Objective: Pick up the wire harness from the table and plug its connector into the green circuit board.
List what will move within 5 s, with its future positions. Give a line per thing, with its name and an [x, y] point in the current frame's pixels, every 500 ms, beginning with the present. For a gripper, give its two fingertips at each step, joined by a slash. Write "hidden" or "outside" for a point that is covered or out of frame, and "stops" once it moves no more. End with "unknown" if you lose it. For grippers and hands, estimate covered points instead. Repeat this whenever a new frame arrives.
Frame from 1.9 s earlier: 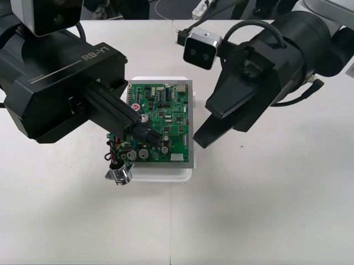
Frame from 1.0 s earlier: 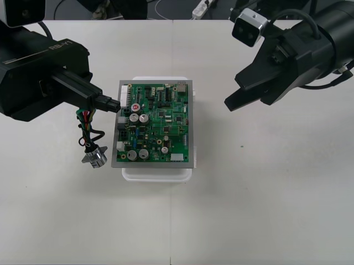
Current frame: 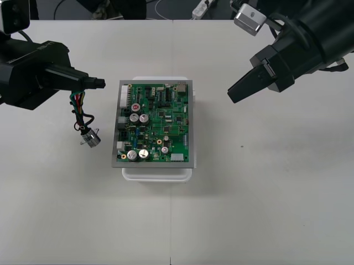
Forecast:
wire harness: [85, 111] [86, 111] [89, 116] [91, 124] [91, 133] [91, 139] [88, 135] [87, 135] [92, 136] [95, 136] [96, 136]
robot's left gripper: [84, 83]/[84, 82] [85, 86]/[85, 85] [86, 89]/[86, 89] [92, 111]/[93, 111] [91, 123]/[91, 123] [90, 133]/[91, 132] [87, 125]/[87, 124] [87, 124]/[87, 124] [92, 125]/[92, 125] [94, 126]/[95, 125] [95, 126]/[95, 126]
robot's right gripper: [232, 99]/[231, 95] [213, 101]/[216, 90] [204, 100]/[208, 85] [207, 115]/[211, 94] [206, 109]/[211, 84] [198, 104]/[202, 75] [197, 109]/[200, 78] [189, 110]/[193, 79] [185, 115]/[189, 83] [183, 119]/[186, 87] [180, 125]/[182, 93]

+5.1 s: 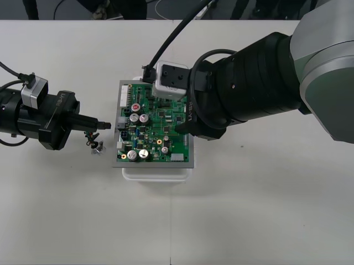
wire harness: [96, 136] [97, 137] [98, 137] [99, 138] [101, 139] [102, 138] [102, 137] [102, 136] stops
robot's left gripper: [95, 126]/[95, 126] [97, 127]/[98, 126] [98, 128]/[98, 127] [98, 129]/[99, 128] [101, 129]/[101, 129] [101, 129]/[101, 129] [100, 129]/[100, 129] [102, 125]/[102, 124] stops
robot's right gripper: [179, 127]/[181, 95] [179, 128]/[181, 96] [180, 127]/[182, 96] [182, 124]/[184, 93] [183, 123]/[185, 92] stops

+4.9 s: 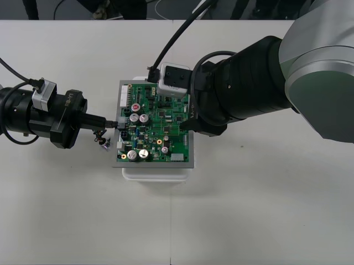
robot's right gripper: [184, 123]/[187, 93] [184, 124]/[187, 94] [183, 125]/[186, 95] [182, 127]/[184, 97] [181, 130]/[183, 100] stops

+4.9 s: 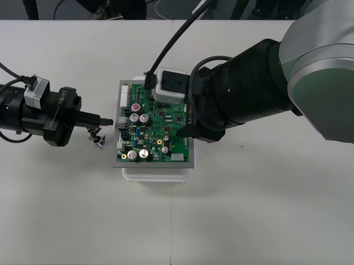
wire harness: [98, 132] [98, 132] [99, 132] [99, 132] [99, 132] [100, 132] [101, 134] [102, 134] [103, 135] stops
robot's left gripper: [97, 123]/[98, 122] [98, 123]/[98, 122] [98, 123]/[98, 122] [98, 124]/[99, 123] [99, 124]/[99, 123] [99, 124]/[99, 123] [100, 125]/[100, 124] [101, 126]/[101, 126] [103, 127]/[104, 126] [104, 127]/[104, 127] [106, 128]/[106, 127]
robot's right gripper: [181, 130]/[183, 100] [181, 130]/[183, 99] [180, 128]/[182, 98] [178, 128]/[180, 98] [177, 128]/[179, 98] [175, 129]/[178, 98] stops

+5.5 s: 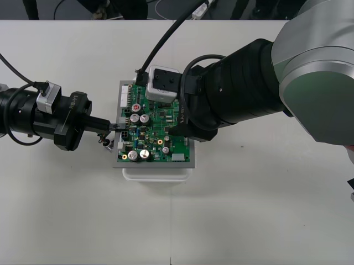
robot's left gripper: [107, 128]/[107, 128] [109, 129]/[109, 128] [109, 129]/[110, 128] [109, 130]/[109, 128] [101, 145]/[113, 112] [100, 143]/[110, 112] [86, 146]/[98, 115] [77, 137]/[90, 109] [76, 130]/[90, 101] [73, 121]/[84, 89] [65, 143]/[77, 110]
robot's right gripper: [173, 129]/[176, 98] [173, 129]/[176, 98] [173, 129]/[176, 98] [173, 129]/[176, 98] [173, 129]/[175, 99] [173, 129]/[175, 99] [173, 130]/[175, 100] [178, 130]/[179, 99] [203, 123]/[203, 92] [227, 121]/[226, 90] [257, 117]/[252, 86]

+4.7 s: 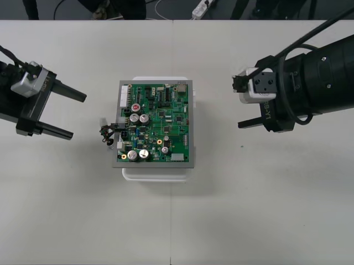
robot's left gripper: [70, 133]/[82, 101] [70, 130]/[77, 96] [86, 127]/[91, 93] [86, 120]/[88, 85] [82, 115]/[83, 82] [89, 119]/[89, 87] [96, 130]/[99, 92] stops
robot's right gripper: [240, 122]/[236, 90] [264, 113]/[259, 83] [278, 114]/[272, 85] [282, 120]/[276, 91] [281, 121]/[277, 91] [292, 126]/[289, 98] [302, 128]/[300, 101] [307, 124]/[305, 95] [308, 123]/[305, 94] [306, 123]/[304, 94] [304, 124]/[302, 94]

